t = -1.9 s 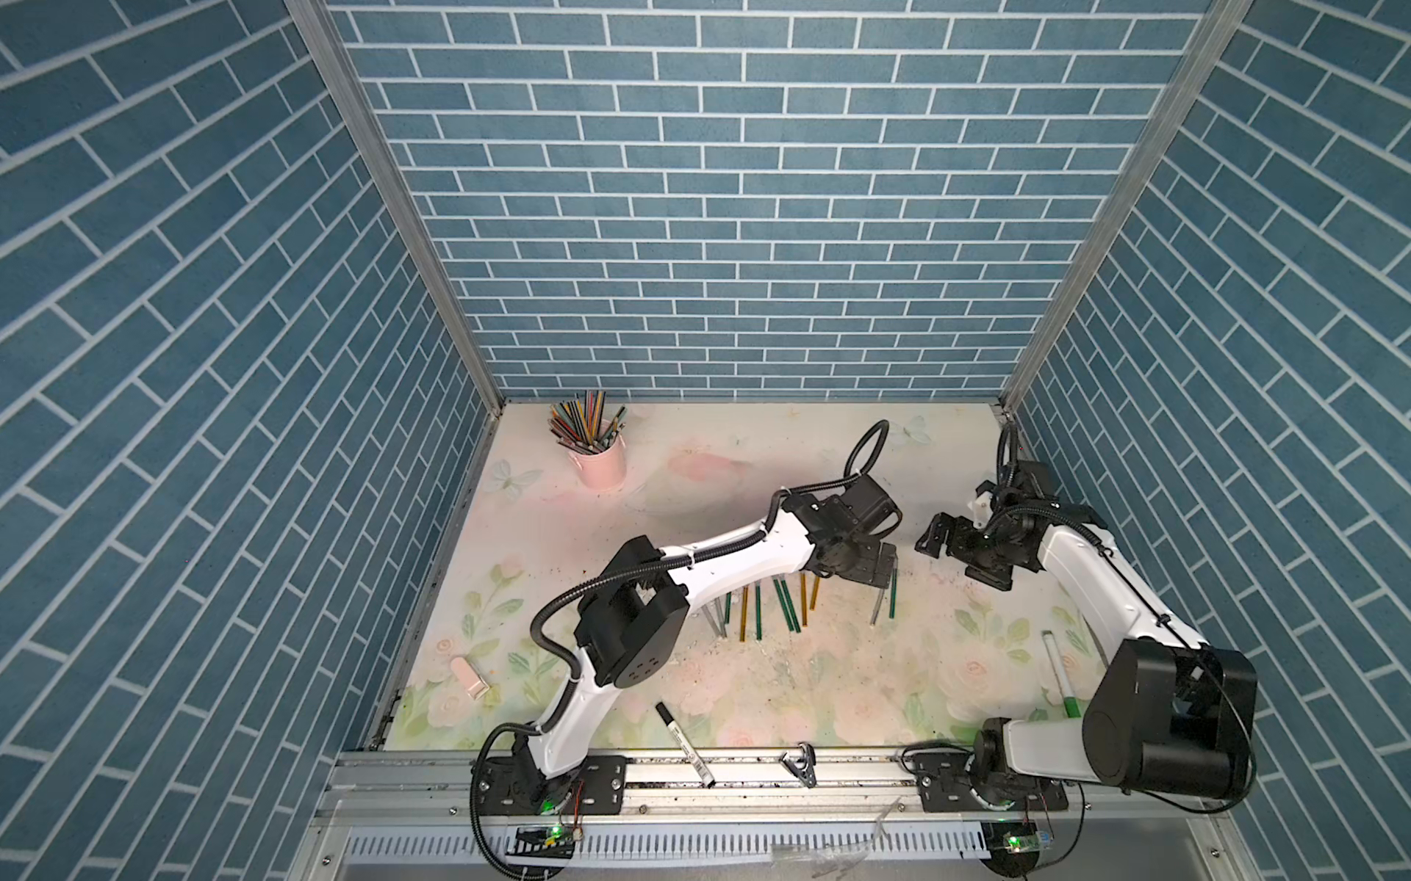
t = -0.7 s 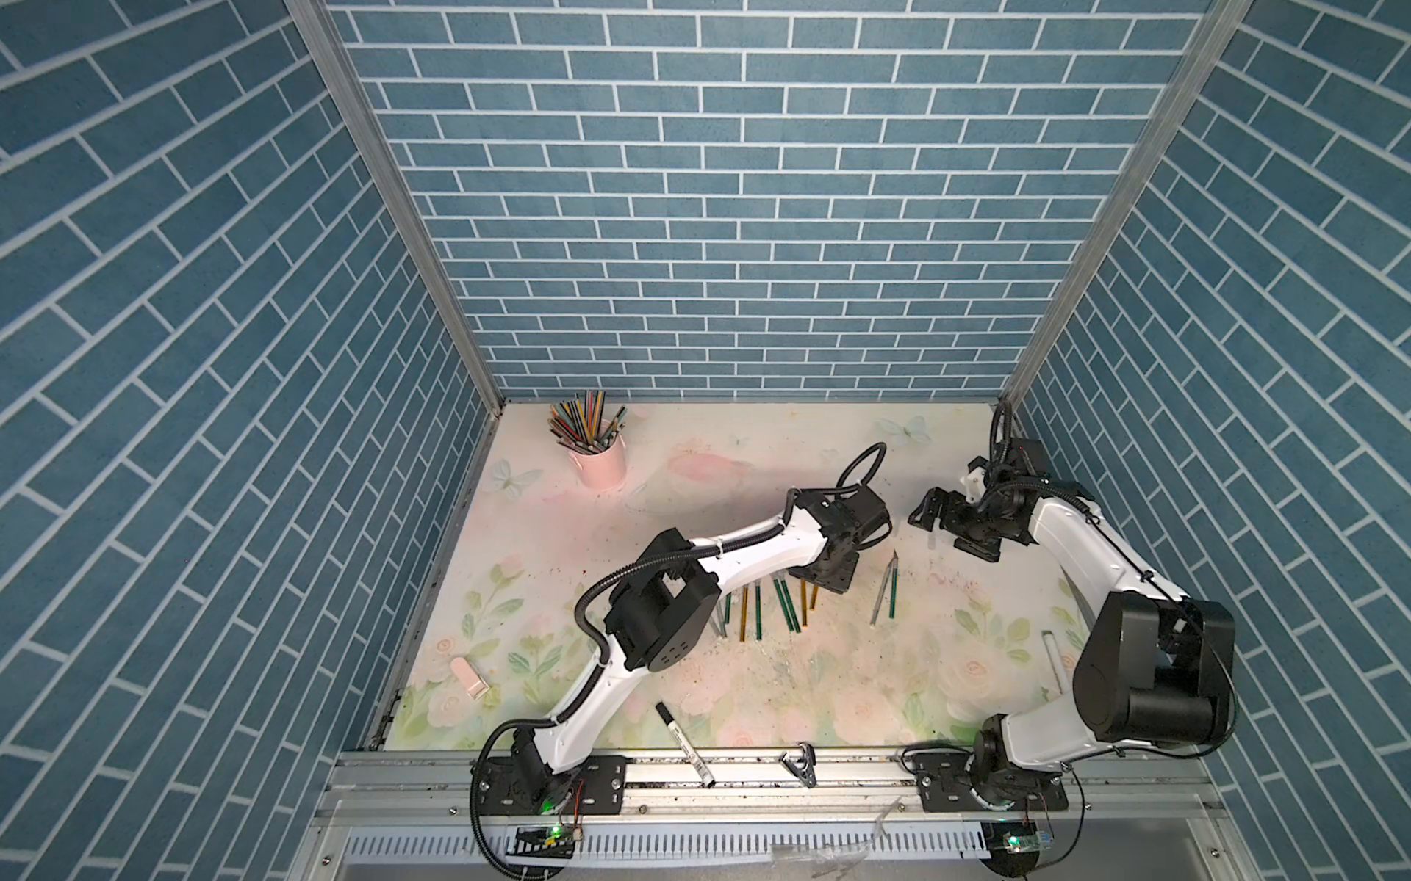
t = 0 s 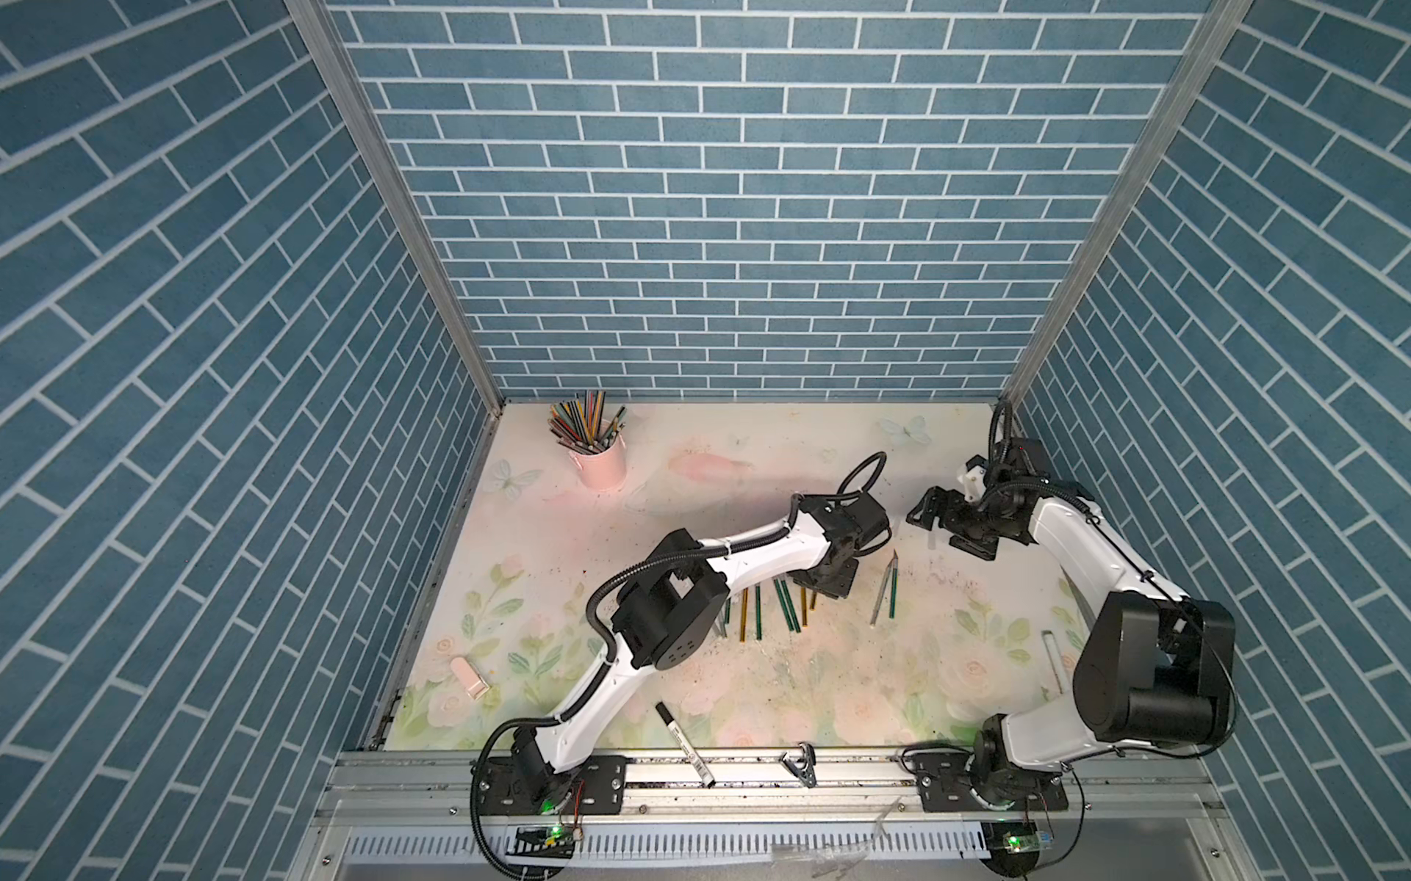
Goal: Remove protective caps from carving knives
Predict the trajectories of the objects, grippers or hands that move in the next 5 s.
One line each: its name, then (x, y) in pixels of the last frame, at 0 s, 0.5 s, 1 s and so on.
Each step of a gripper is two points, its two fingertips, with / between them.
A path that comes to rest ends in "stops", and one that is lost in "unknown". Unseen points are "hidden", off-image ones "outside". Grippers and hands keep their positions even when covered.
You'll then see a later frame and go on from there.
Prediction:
yellow carving knife: (818, 579) (817, 579) (816, 579) (823, 573) (824, 559) (825, 551) stops
left gripper: (811, 584)/(825, 586) (812, 585)/(823, 587) (813, 586)/(820, 588) (819, 580)/(826, 582) (819, 565)/(826, 568) (821, 558)/(827, 560) stops
right gripper: (906, 520)/(928, 529) (906, 520)/(928, 529) (906, 520)/(928, 529) (903, 518)/(925, 527) (884, 510)/(905, 521) (861, 504)/(880, 518) (846, 507)/(861, 521) (838, 512)/(848, 525) (835, 515)/(841, 524) stops

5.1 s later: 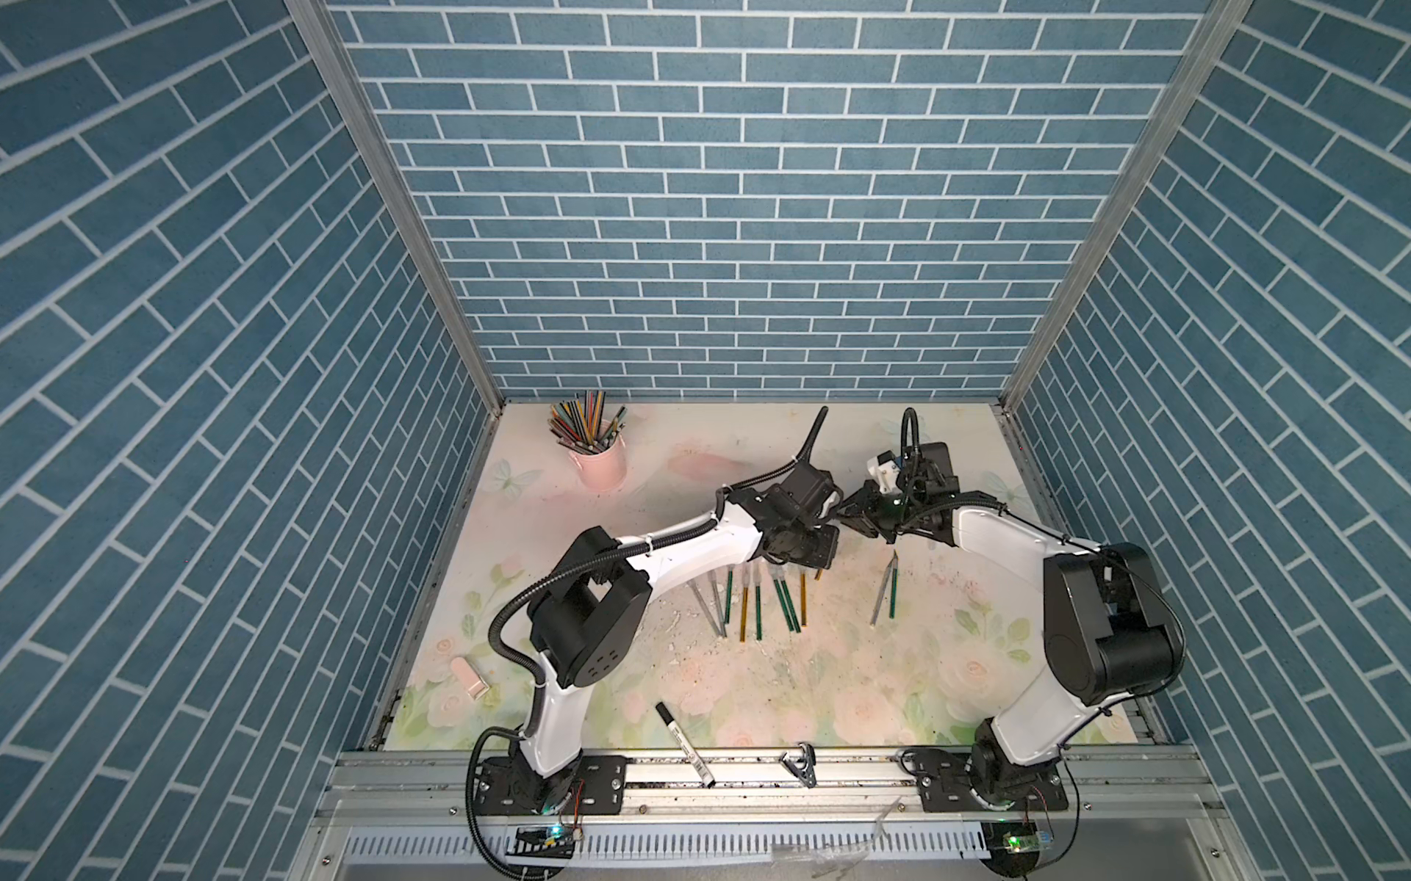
yellow carving knife: (827, 544) (828, 539) (829, 534) (827, 539) (822, 554) stops
clear protective cap: (836, 515) (837, 511) (838, 507) (844, 504) (858, 503) (872, 502) (875, 515) (874, 521) stops
right gripper: (833, 513)/(838, 518) (835, 509)/(839, 513) (836, 505)/(840, 509) (841, 501)/(846, 506) (856, 500)/(860, 504) (870, 498)/(875, 503) (871, 510)/(878, 515) (869, 515)/(876, 519) (861, 511)/(889, 522) (867, 500)/(903, 507) (879, 507)/(911, 513)

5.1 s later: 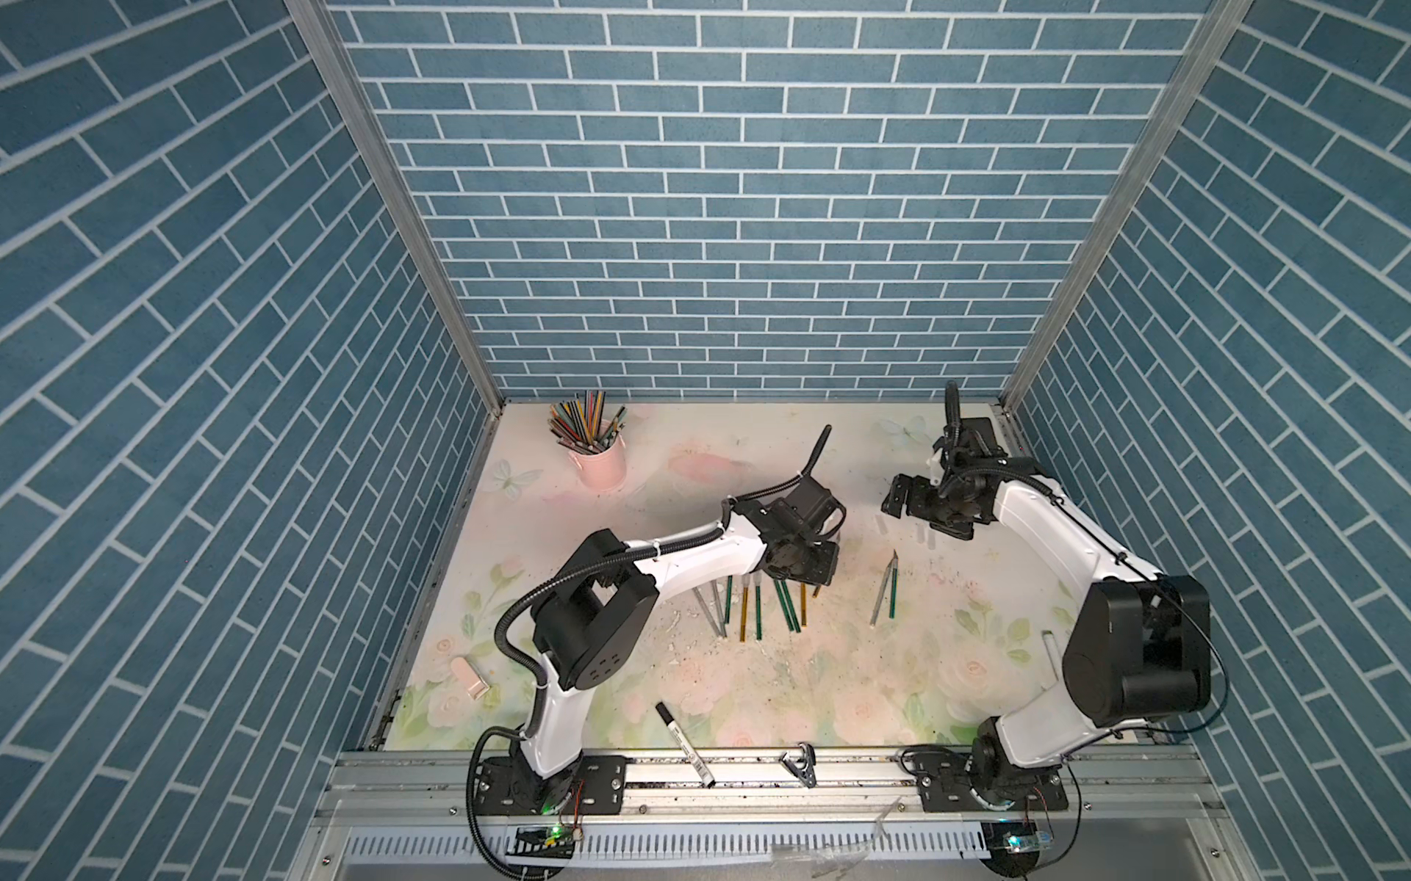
yellow carving knife: (822, 564) (849, 579) (853, 583) (856, 589) stops
left gripper: (818, 568)/(825, 570) (844, 588)/(851, 590) (848, 591)/(855, 593) (851, 595)/(858, 597) (850, 593)/(864, 596) (851, 589)/(869, 591) (831, 591)/(850, 595) (812, 593)/(832, 598) (799, 595)/(819, 599) stops
right gripper: (882, 509)/(913, 515) (911, 531)/(933, 542) (913, 542)/(934, 554) (915, 549)/(935, 563) (915, 548)/(934, 562) (913, 528)/(931, 542) (905, 516)/(924, 529) (899, 512)/(920, 525) stops

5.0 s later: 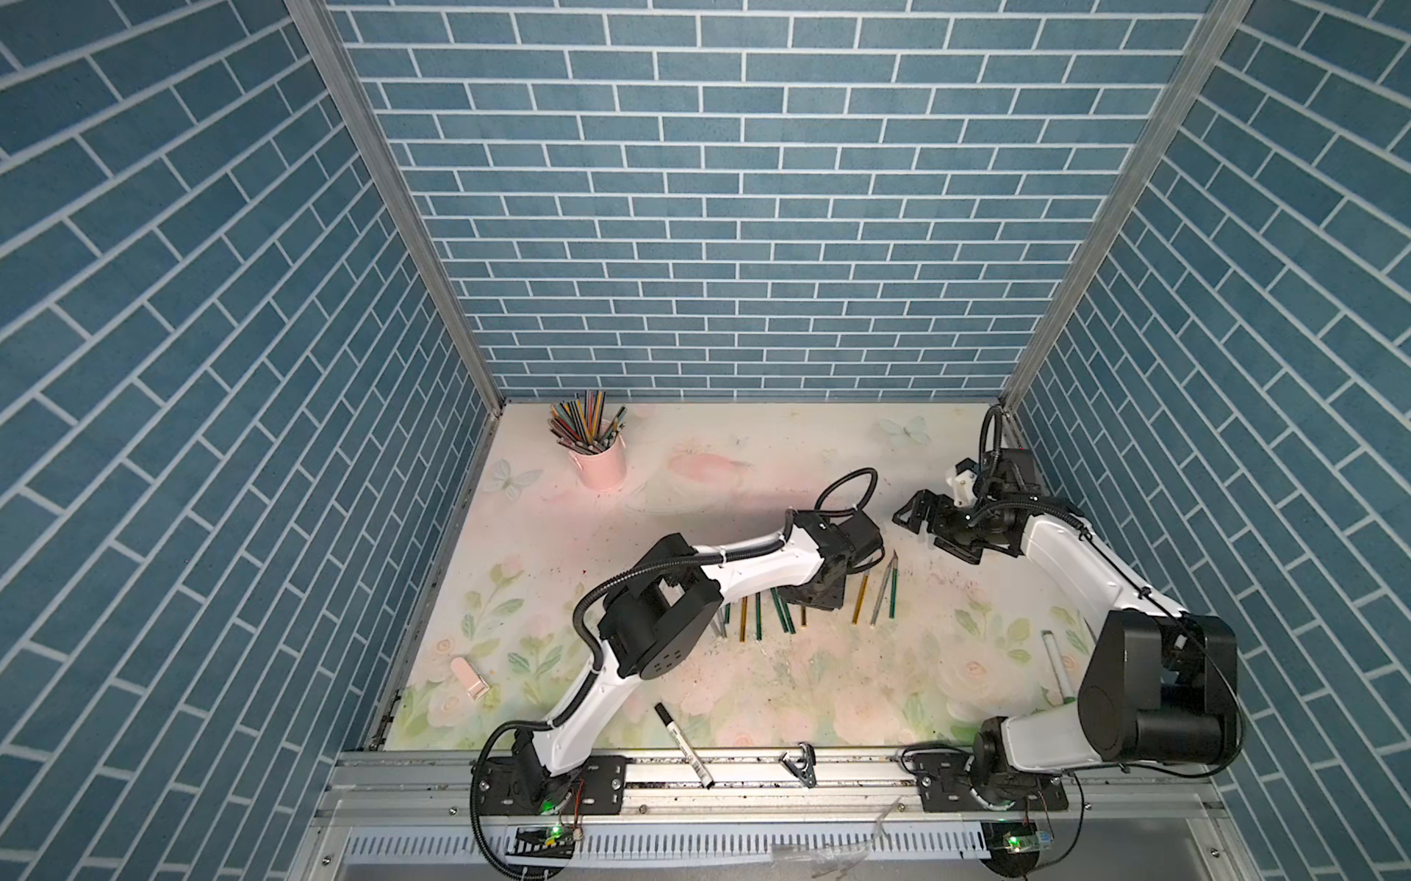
yellow carving knife: (802, 592) (805, 592) (805, 592) (820, 557) (818, 564) (818, 562) (817, 561) stops
left gripper: (794, 597)/(811, 601) (800, 597)/(809, 599) (802, 597)/(809, 599) (816, 564)/(822, 566) (814, 568)/(820, 570) (811, 566)/(818, 568) stops
right gripper: (893, 518)/(915, 531) (891, 515)/(913, 531) (891, 515)/(915, 531) (891, 504)/(915, 520) (853, 500)/(878, 515) (836, 504)/(853, 518) (829, 513)/(843, 524) (823, 521)/(833, 530) (822, 522)/(827, 527) (820, 518)/(827, 523) (820, 508)/(827, 512)

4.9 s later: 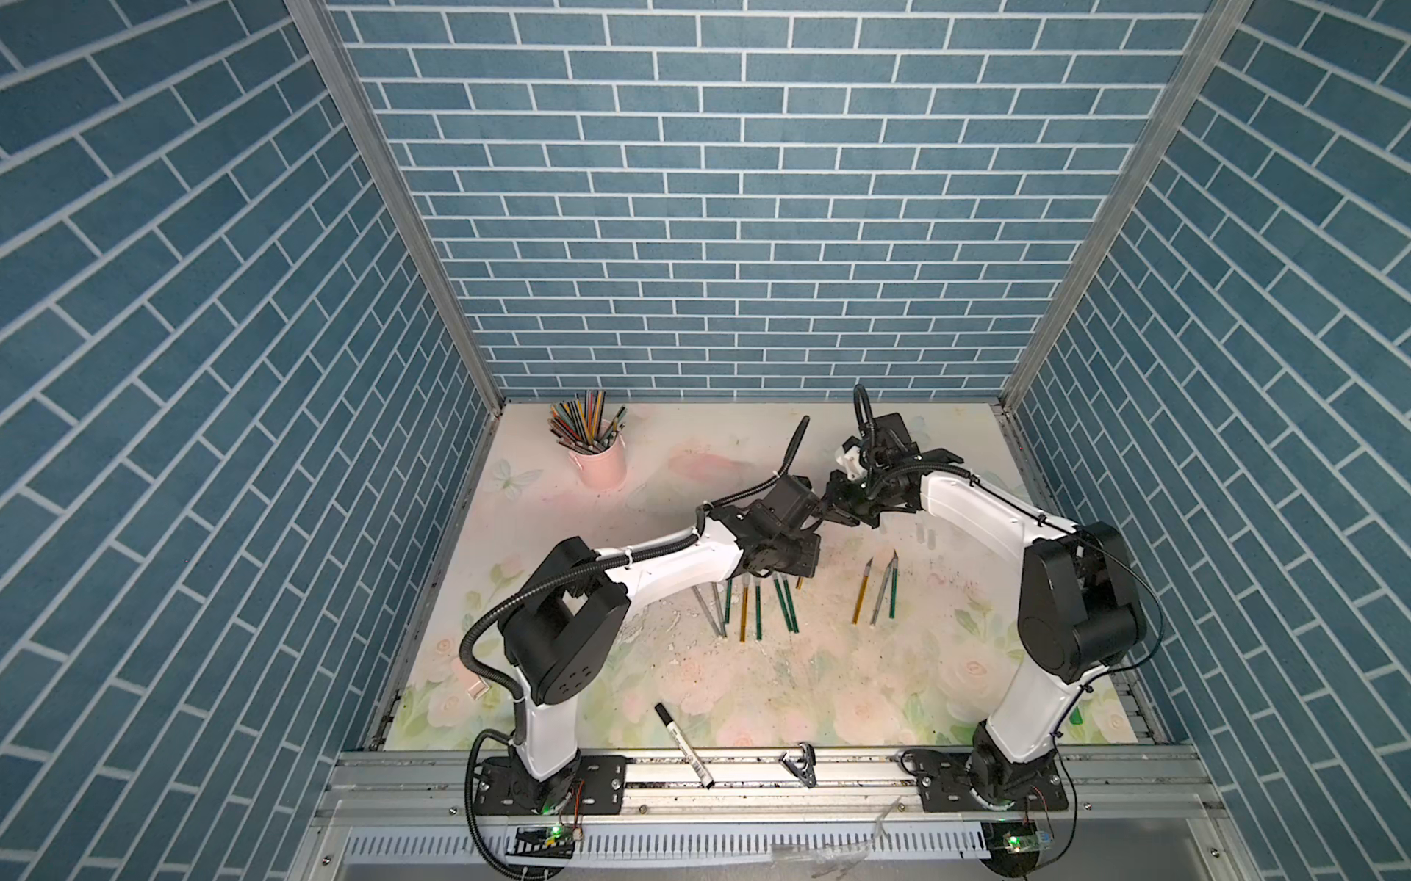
yellow carving knife: (809, 553) (807, 562) (805, 568) (801, 568) (798, 568) (798, 568) (804, 572) (821, 581) (831, 586) (833, 591) (851, 598)
clear protective cap: (822, 518) (822, 500) (836, 487) (840, 508) (845, 525) (849, 527) (851, 529) hidden hidden hidden hidden
left gripper: (805, 559)/(811, 562) (802, 568)/(809, 570) (800, 573)/(807, 575) (797, 573)/(803, 575) (794, 573)/(800, 575) (794, 573)/(800, 575) (799, 576)/(806, 578) (817, 586)/(823, 588) (826, 590)/(833, 592) stops
right gripper: (820, 513)/(827, 518) (820, 493)/(827, 498) (833, 480)/(838, 485) (838, 502)/(844, 507) (842, 518)/(851, 523) (844, 511)/(859, 516) (849, 508)/(870, 514) (864, 513)/(885, 522) (883, 519)/(907, 534) stops

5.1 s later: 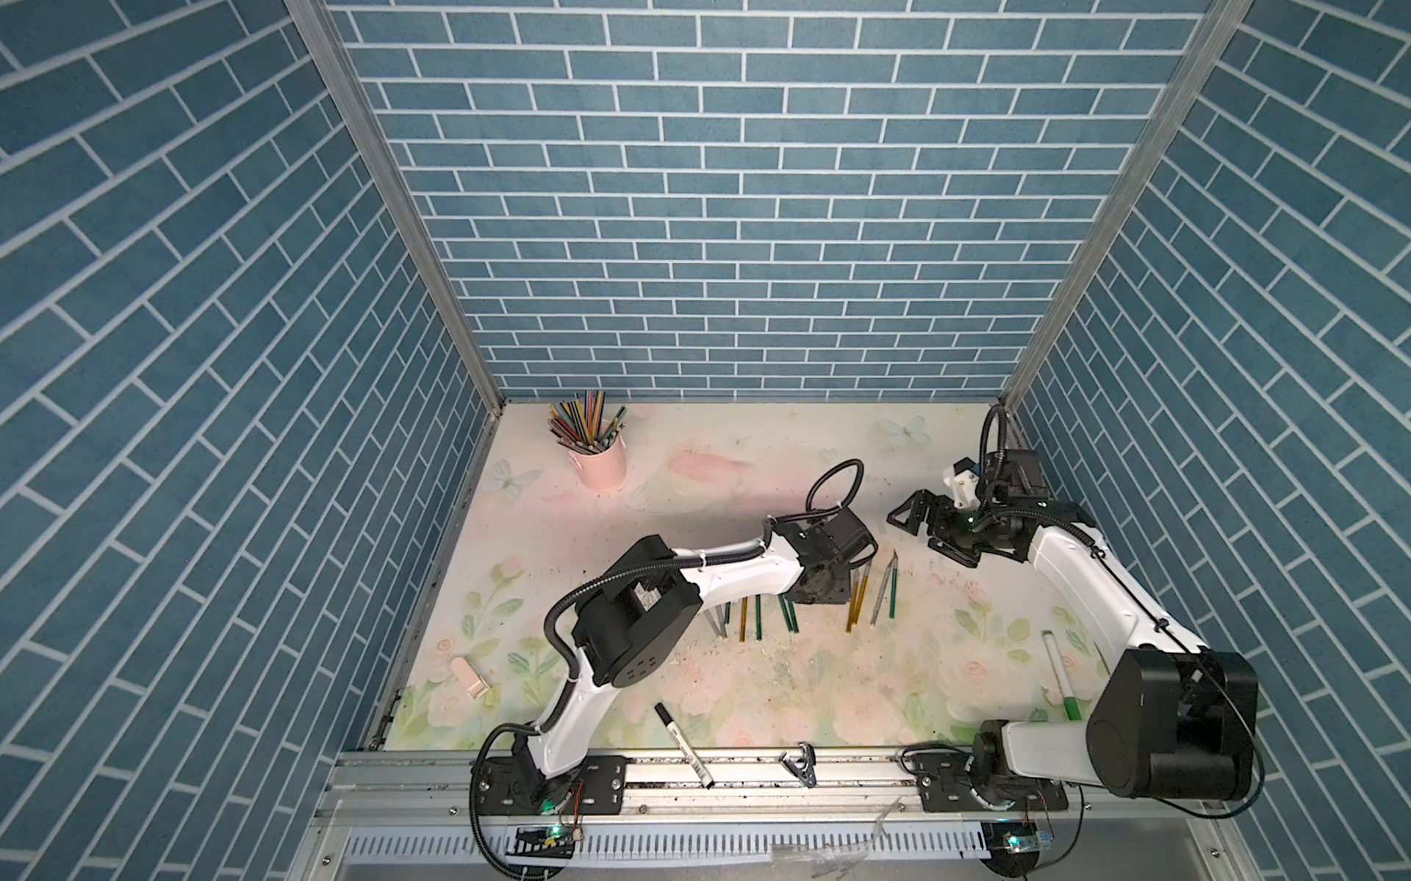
green carving knife: (789, 599) (789, 599) (789, 599) (789, 599) (789, 599) (798, 599) (799, 599) (798, 599) (802, 601) (811, 590) (820, 577)
left gripper: (825, 595)/(842, 597) (820, 584)/(840, 586) (803, 589)/(823, 591) (790, 594)/(810, 596) (787, 597)/(805, 599) (785, 599)/(805, 601) (786, 599)/(805, 601) (791, 599)/(803, 601) (797, 601)/(805, 604) (806, 589)/(813, 591) (816, 575)/(822, 577)
right gripper: (886, 518)/(913, 533) (886, 518)/(913, 533) (886, 518)/(913, 531) (886, 518)/(913, 531) (886, 520)/(913, 533) (888, 518)/(914, 533) (889, 518)/(915, 532) (889, 512)/(915, 526) (887, 504)/(914, 518) (874, 506)/(899, 520) (847, 518)/(871, 533)

